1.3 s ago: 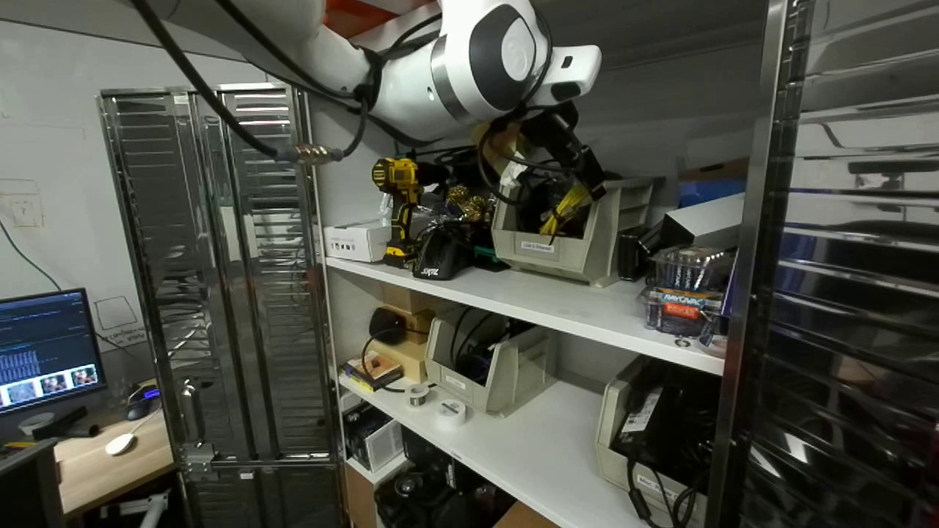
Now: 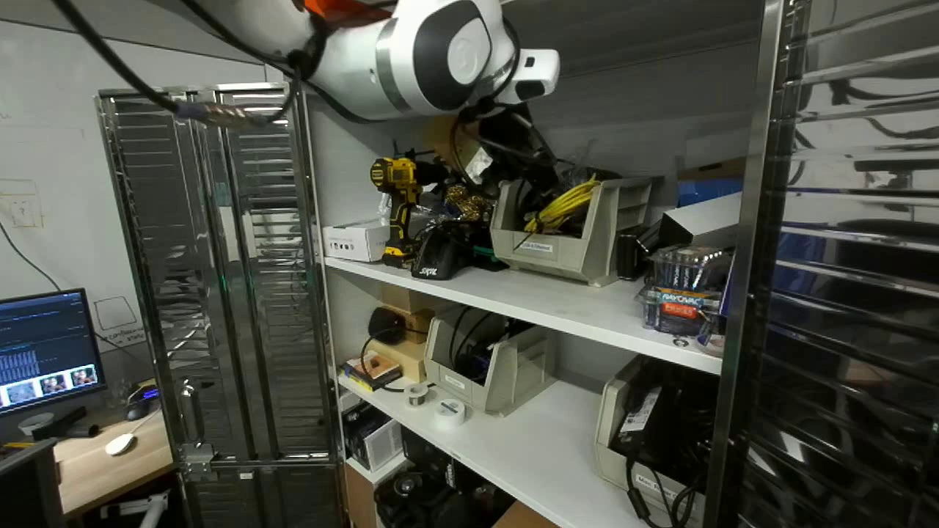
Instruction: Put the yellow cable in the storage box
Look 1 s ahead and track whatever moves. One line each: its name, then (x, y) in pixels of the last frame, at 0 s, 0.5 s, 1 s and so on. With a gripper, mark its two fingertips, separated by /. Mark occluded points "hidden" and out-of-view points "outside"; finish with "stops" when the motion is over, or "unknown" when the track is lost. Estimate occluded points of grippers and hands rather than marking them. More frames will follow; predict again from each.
gripper: (548, 203)/(516, 181) (453, 230)/(412, 208) (387, 286)/(325, 265)

